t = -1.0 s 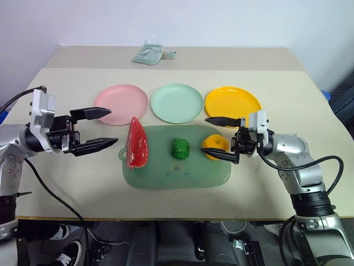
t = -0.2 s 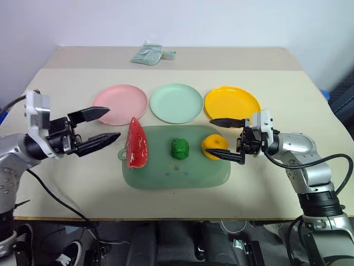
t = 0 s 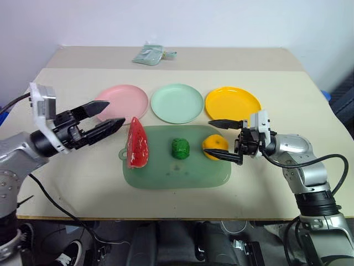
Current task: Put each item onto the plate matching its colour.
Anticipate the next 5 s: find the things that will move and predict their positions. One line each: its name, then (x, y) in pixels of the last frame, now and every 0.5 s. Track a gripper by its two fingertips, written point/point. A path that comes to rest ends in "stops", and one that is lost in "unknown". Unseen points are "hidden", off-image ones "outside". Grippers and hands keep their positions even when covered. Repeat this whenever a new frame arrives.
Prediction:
red watermelon slice: (137, 145) (137, 145) (137, 145) (141, 143) (142, 143) (142, 144) (142, 136) (139, 115) (131, 94) (123, 93) (117, 98)
left gripper: (110, 103)/(126, 119) (125, 120)/(148, 122) (127, 125)/(150, 129) (132, 125)/(155, 130) (134, 123)/(156, 131) (134, 124)/(156, 133) (132, 122)/(151, 131) (128, 109)/(141, 113) (120, 92)/(129, 94) (115, 89)/(126, 93) (122, 88)/(139, 103)
right gripper: (207, 122)/(203, 150) (207, 121)/(202, 149) (207, 120)/(202, 148) (209, 120)/(203, 147) (209, 119)/(203, 146) (209, 117)/(203, 145) (209, 116)/(203, 143) (209, 114)/(203, 142) (208, 106)/(200, 133) (205, 91)/(192, 117) (197, 105)/(188, 131)

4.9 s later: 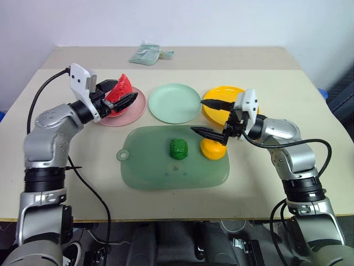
small green vegetable: (180, 149) (176, 149) (178, 146) (164, 115) (171, 106) (177, 97) (181, 92) stops
yellow-orange round fruit: (215, 147) (211, 146) (216, 146) (217, 145) (216, 144) (216, 144) (217, 144) (223, 136) (223, 97) (227, 99) (230, 98)
left gripper: (118, 81)/(138, 93) (136, 116)/(142, 141) (131, 139)/(134, 167) (132, 127)/(137, 155) (133, 128)/(139, 156) (135, 128)/(140, 156) (139, 132)/(143, 160) (141, 129)/(146, 157) (141, 121)/(148, 150) (140, 116)/(150, 142) (138, 117)/(148, 143)
right gripper: (200, 101)/(190, 127) (184, 119)/(178, 144) (180, 133)/(175, 156) (170, 108)/(160, 125) (187, 113)/(179, 132) (204, 118)/(198, 140) (215, 130)/(210, 152) (222, 128)/(211, 149) (226, 92)/(210, 105) (225, 98)/(212, 104) (233, 69)/(213, 81)

